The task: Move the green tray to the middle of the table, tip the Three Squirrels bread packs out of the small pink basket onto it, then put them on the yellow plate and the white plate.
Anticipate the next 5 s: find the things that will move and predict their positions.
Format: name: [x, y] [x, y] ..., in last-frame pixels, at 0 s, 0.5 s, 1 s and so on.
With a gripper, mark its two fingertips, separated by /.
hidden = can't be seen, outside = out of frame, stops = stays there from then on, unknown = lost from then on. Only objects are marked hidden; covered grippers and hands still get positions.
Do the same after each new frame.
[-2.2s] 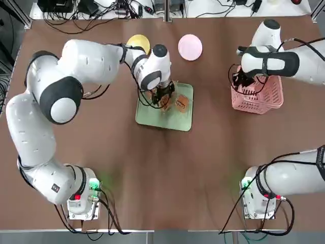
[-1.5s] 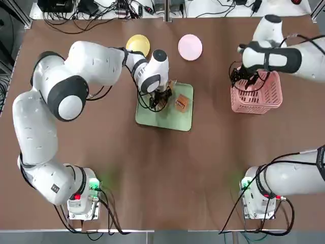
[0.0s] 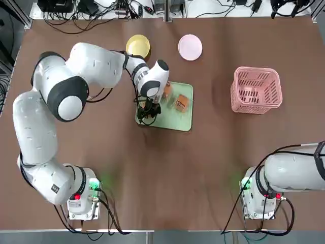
wrapped bread pack: [182, 103] [182, 103] [182, 103] [182, 103] [182, 103] [182, 104] [182, 105] [183, 112] [184, 115] stops
left gripper: [142, 116]/[154, 115] [142, 107]/[155, 105] [145, 89]/[159, 87] [152, 82]/[167, 80] [165, 86]/[179, 82] [170, 93]/[184, 90] [173, 102]/[186, 98] [176, 111]/[188, 108] [176, 113]/[188, 110] [168, 90]/[182, 89] [147, 74]/[162, 74]

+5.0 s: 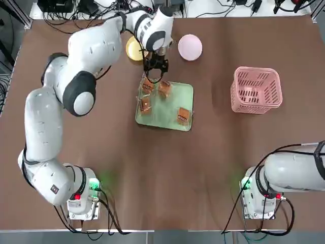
wrapped bread pack: [164, 89] [165, 89] [165, 89] [169, 87] [177, 93] [184, 93] [185, 91] [181, 92] stops
left gripper: [147, 74]/[162, 74] [147, 84]/[161, 84] [148, 86]/[162, 88] [153, 84]/[168, 86] [161, 91]/[176, 92] [167, 93]/[181, 94] [167, 88]/[182, 89] [162, 83]/[177, 84] [154, 70]/[169, 71] [135, 35]/[152, 37] outside

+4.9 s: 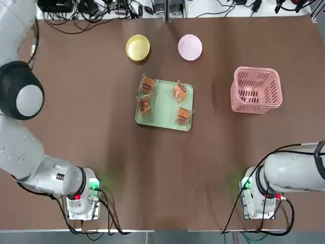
left gripper: outside outside outside [102, 34]/[118, 34] [128, 55]/[143, 54] [138, 68]/[151, 68] [142, 78]/[154, 78] [143, 82]/[154, 82] [143, 83]/[153, 83] [143, 81]/[154, 81] [140, 76]/[153, 77]
right gripper: [277, 13]/[297, 12] [277, 12]/[297, 12] [277, 12]/[297, 12] [277, 11]/[297, 11] [277, 11]/[297, 10] [256, 19]/[275, 19] [230, 30]/[247, 30] [212, 51]/[227, 50] [197, 70]/[210, 69] [185, 81]/[196, 81] [178, 85]/[189, 87]

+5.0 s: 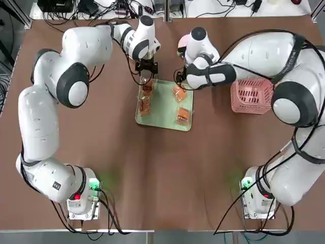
wrapped bread pack: [180, 93] [180, 93] [180, 94] [180, 94] [182, 86] [191, 60] [196, 43] [197, 41] [194, 43] [193, 44] [191, 44]
left gripper: [140, 76]/[153, 77] [141, 83]/[154, 84] [142, 85]/[154, 85] [142, 85]/[153, 85] [143, 82]/[154, 83] [143, 78]/[153, 78] [142, 76]/[153, 77] [141, 76]/[153, 77] [142, 80]/[154, 81] [142, 83]/[155, 84] [142, 84]/[154, 85]
right gripper: [178, 85]/[189, 87] [174, 89]/[185, 93] [175, 93]/[184, 96] [175, 94]/[184, 96] [178, 85]/[186, 87] [186, 57]/[194, 60] [192, 41]/[200, 43] [193, 39]/[201, 41] [190, 41]/[198, 43] [188, 42]/[198, 44] [188, 39]/[200, 38]

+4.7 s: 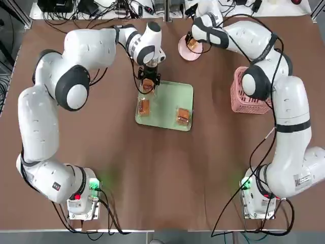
wrapped bread pack: [183, 115] [183, 115] [183, 115] [183, 116] [183, 116] [183, 117] [183, 118] [182, 118] [182, 117] [184, 90] [190, 59]
wrapped bread pack: [148, 86] [147, 86] [148, 88] [148, 88] [149, 88] [147, 85] [140, 71] [131, 55] [126, 48] [131, 48] [135, 48]
left gripper: [142, 85]/[155, 85] [141, 84]/[154, 85] [142, 86]/[155, 86] [143, 87]/[155, 87] [144, 87]/[155, 87] [143, 84]/[153, 84] [136, 70]/[146, 71] [127, 54]/[136, 54] [122, 46]/[132, 47] [127, 45]/[136, 45] [130, 45]/[139, 44]
right gripper: [187, 42]/[198, 44] [188, 37]/[201, 34] [183, 66]/[197, 65] [180, 86]/[194, 87] [178, 102]/[191, 103] [176, 111]/[189, 113] [176, 113]/[188, 115] [177, 116]/[187, 117] [177, 115]/[186, 116] [179, 87]/[188, 88] [185, 55]/[194, 57]

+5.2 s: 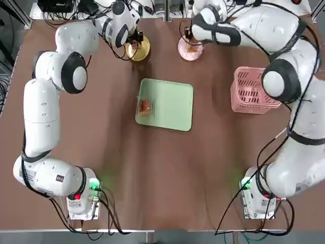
wrapped bread pack: [193, 46] [193, 36] [193, 37] [193, 39] [193, 38] [192, 38] stops
left gripper: [131, 45]/[140, 44] [129, 44]/[142, 43] [132, 64]/[146, 64] [136, 84]/[150, 84] [139, 110]/[153, 110] [138, 112]/[151, 112] [135, 105]/[150, 105] [135, 101]/[150, 102] [139, 102]/[153, 103] [139, 106]/[152, 107] [140, 108]/[152, 109]
right gripper: [189, 41]/[198, 43] [188, 33]/[197, 34] [189, 34]/[198, 35] [189, 35]/[198, 37] [189, 35]/[198, 36] [185, 34]/[199, 36] [189, 29]/[203, 30] [192, 26]/[206, 27] outside outside [273, 12]/[293, 11]

